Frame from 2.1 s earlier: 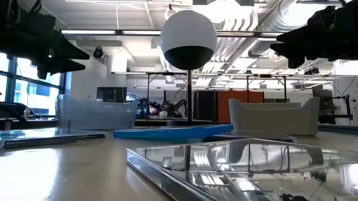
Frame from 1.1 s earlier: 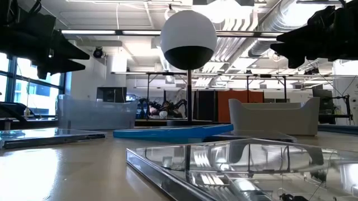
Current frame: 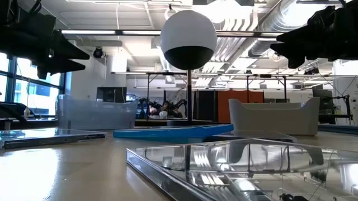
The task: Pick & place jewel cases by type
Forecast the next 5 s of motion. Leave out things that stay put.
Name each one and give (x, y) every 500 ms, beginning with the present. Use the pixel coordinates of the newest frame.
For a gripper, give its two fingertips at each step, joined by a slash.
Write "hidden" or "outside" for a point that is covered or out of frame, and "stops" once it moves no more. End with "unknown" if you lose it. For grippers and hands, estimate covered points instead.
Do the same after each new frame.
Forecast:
robot's left gripper: (88, 63)/(91, 55) (88, 63)/(91, 55) (88, 63)/(91, 55) (88, 63)/(91, 55) (88, 63)/(91, 55) (88, 63)/(91, 55) (89, 62)/(92, 52) (90, 61)/(91, 49) (90, 60)/(89, 45) (90, 62)/(91, 49) (89, 61)/(92, 49)

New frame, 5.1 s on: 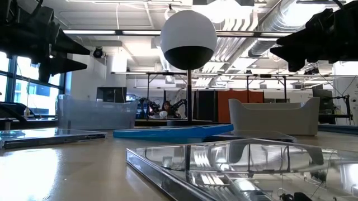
robot's left gripper: (89, 61)/(92, 49) (92, 41)/(89, 25) (98, 39)/(95, 26) (116, 50)/(115, 48) (134, 68)/(136, 72) (136, 92)/(141, 80) (136, 118)/(146, 108) (149, 122)/(161, 112) (149, 114)/(160, 103) (136, 125)/(147, 117) (150, 132)/(162, 121)
robot's right gripper: (276, 42)/(270, 49) (276, 43)/(271, 48) (277, 27)/(272, 34) (277, 27)/(271, 35) (265, 22)/(257, 32) (222, 39)/(216, 41) (225, 87)/(214, 78) (240, 117)/(224, 107) (227, 130)/(213, 118) stops

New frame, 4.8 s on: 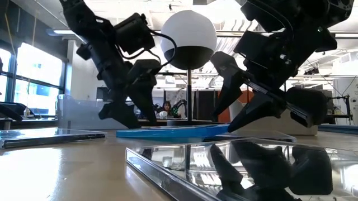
blue disc case: (177, 132) (183, 132) (186, 133) (186, 133) (185, 132) (186, 127) (190, 120) (199, 112) (219, 79) (233, 34) (245, 28)
clear jewel case: (249, 137) (251, 137) (265, 138) (271, 138) (270, 138) (268, 138) (265, 137) stops
robot's left gripper: (147, 133)/(158, 122) (152, 131)/(164, 119) (152, 131)/(164, 119) (152, 131)/(164, 119) (153, 131)/(167, 118) (156, 129)/(169, 114) (156, 129)/(169, 114) (174, 111)/(183, 95) (191, 83)/(197, 66) (194, 68)/(195, 49) (179, 73)/(177, 52)
robot's right gripper: (227, 129)/(212, 116) (235, 133)/(218, 119) (250, 132)/(232, 115) (242, 121)/(227, 103) (234, 136)/(216, 117) (226, 143)/(210, 124) (217, 132)/(208, 118) (224, 112)/(221, 106) (234, 76)/(234, 72) (243, 24)/(244, 21) (251, 5)/(252, 4)

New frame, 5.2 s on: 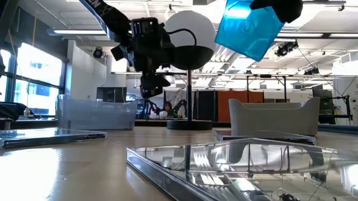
blue disc case: (251, 25) (247, 46) (214, 49) (155, 50) (112, 60) (106, 90) (102, 106) (100, 108) stops
robot's left gripper: (171, 77)/(168, 55) (156, 43)/(155, 28) (134, 10)/outside outside (118, 0)/outside (117, 2)/outside (117, 2)/outside (94, 29)/(95, 15) (25, 64)/(33, 45) outside outside
robot's right gripper: (251, 5)/(253, 3) (252, 14)/(255, 13) (211, 44)/(212, 43) (167, 36)/(167, 36) (116, 53)/(116, 52) (118, 69)/(117, 66) (119, 67)/(119, 64) (136, 45)/(134, 42) (147, 54)/(145, 51) (139, 60)/(137, 56) (140, 62)/(138, 57)

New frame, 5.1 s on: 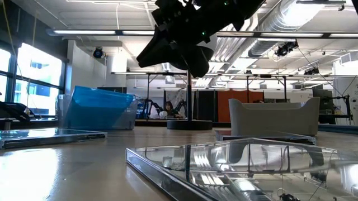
blue disc case: hidden (17, 146) (48, 142) (59, 141) (63, 140) (67, 140) stops
clear jewel case: (49, 137) (58, 135) (104, 132) (119, 132) (124, 131) (128, 131) stops
robot's left gripper: outside outside (61, 126)/(66, 123) (88, 123)/(96, 119) (93, 116)/(101, 103) (47, 108)/(56, 103) (40, 104)/(52, 101) (43, 123)/(56, 119) (45, 123)/(58, 117) (54, 120)/(65, 112) (51, 121)/(61, 116)
robot's right gripper: (140, 62)/(138, 57) (139, 61)/(137, 57) (137, 51)/(133, 47) (141, 55)/(137, 52) (141, 50)/(136, 48) (145, 34)/(136, 32) (124, 79)/(119, 72) (125, 117)/(120, 108) (130, 124)/(123, 113) (132, 126)/(124, 113) (133, 126)/(123, 113)

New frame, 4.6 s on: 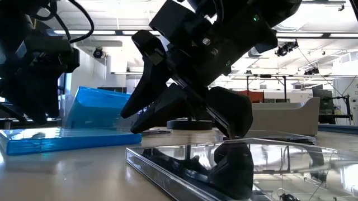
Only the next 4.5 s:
blue disc case: (67, 140) (67, 140) (67, 140) (75, 141) (77, 141) (77, 133) (79, 116) (94, 99) (109, 83) (121, 69)
clear jewel case: (128, 131) (128, 131) (128, 131) (130, 131) (130, 131) (130, 131) (133, 131) (135, 131) (137, 131) (138, 131)
cracked clear jewel case: (252, 169) (252, 169) (255, 170) (263, 170) (272, 170) stops
robot's left gripper: (52, 120)/(63, 114) (52, 121)/(62, 116) (46, 133)/(58, 129) (51, 133)/(64, 126) (53, 132)/(68, 122) (53, 132)/(68, 120) (46, 126)/(63, 107) (46, 128)/(62, 111) (56, 89)/(68, 71) (77, 28)/(80, 2)
robot's right gripper: (133, 126)/(124, 113) (132, 127)/(123, 113) (124, 136)/(117, 122) (133, 146)/(122, 131) (139, 146)/(125, 133) (142, 141)/(132, 128) (139, 119)/(132, 105) (140, 106)/(138, 101) (154, 91)/(152, 88) (143, 62)/(143, 59)

